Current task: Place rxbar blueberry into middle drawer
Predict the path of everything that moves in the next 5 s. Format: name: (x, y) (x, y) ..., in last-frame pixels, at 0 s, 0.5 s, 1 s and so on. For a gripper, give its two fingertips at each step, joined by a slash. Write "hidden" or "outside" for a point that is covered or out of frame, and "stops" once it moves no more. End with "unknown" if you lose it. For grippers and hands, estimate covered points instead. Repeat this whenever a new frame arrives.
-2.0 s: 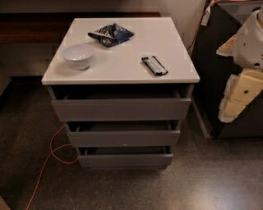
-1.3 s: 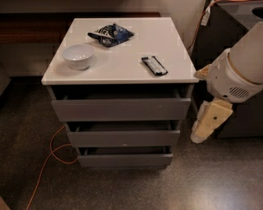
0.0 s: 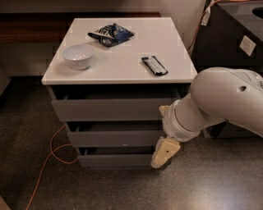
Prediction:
robot gripper: (160, 108)/(155, 166) (159, 109)/(153, 165) (154, 112)/(146, 164) (152, 115)/(143, 165) (150, 118)/(141, 165) (149, 120)/(140, 165) (147, 123)/(139, 165) (145, 123)/(141, 165) (143, 124)/(142, 165) (141, 125)/(143, 164) (139, 126)/(140, 163)

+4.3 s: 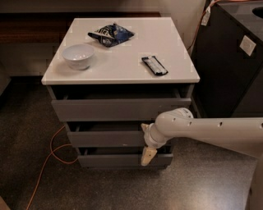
robot gripper: (142, 125)/(143, 164) (140, 125)/(141, 164) (138, 126)/(139, 163) (136, 127)/(137, 163) (136, 127)/(137, 163) (137, 126)/(138, 160) (138, 125)/(139, 158) (137, 127)/(137, 150) (137, 130)/(137, 145) (137, 132)/(137, 143) (136, 134)/(136, 145)

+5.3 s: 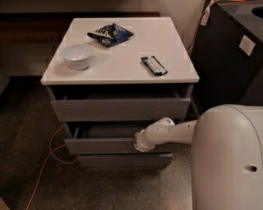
robot gripper: (136, 135)/(135, 146) (135, 136)/(134, 147) (134, 136)/(134, 147) (134, 137)/(133, 148) (134, 137)/(133, 148) stops

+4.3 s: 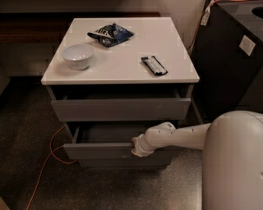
robot gripper: (133, 139)/(132, 150) (133, 139)/(132, 150) (133, 140)/(132, 151) (132, 141)/(131, 156) (133, 138)/(132, 164) (133, 135)/(133, 172) (134, 136)/(133, 170) (133, 140)/(131, 166) (132, 148)/(130, 158) (131, 150)/(130, 161) (131, 151)/(130, 162)

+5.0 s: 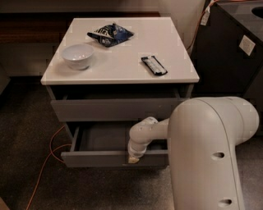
gray drawer: (123, 144) (123, 144) (123, 144) (123, 144) (123, 146) (123, 147) (123, 150) stops
robot gripper: (131, 151)/(130, 162) (131, 151)/(130, 162) (130, 149)/(129, 166) (129, 148)/(129, 175) (125, 150)/(127, 191) (124, 155)/(124, 180) (125, 163)/(123, 176) (123, 164)/(123, 177) (122, 165)/(122, 178) stops

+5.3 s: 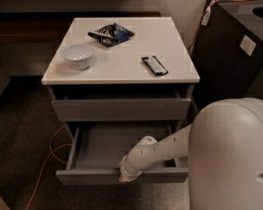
robot gripper: (120, 165)/(121, 180) (119, 165)/(121, 184) (116, 166)/(121, 195) (113, 150)/(121, 195) (116, 132)/(122, 180) (120, 119)/(123, 167) (123, 117)/(123, 166) (133, 104)/(124, 152) (143, 91)/(129, 139) (153, 80)/(136, 129) (163, 68)/(142, 119)

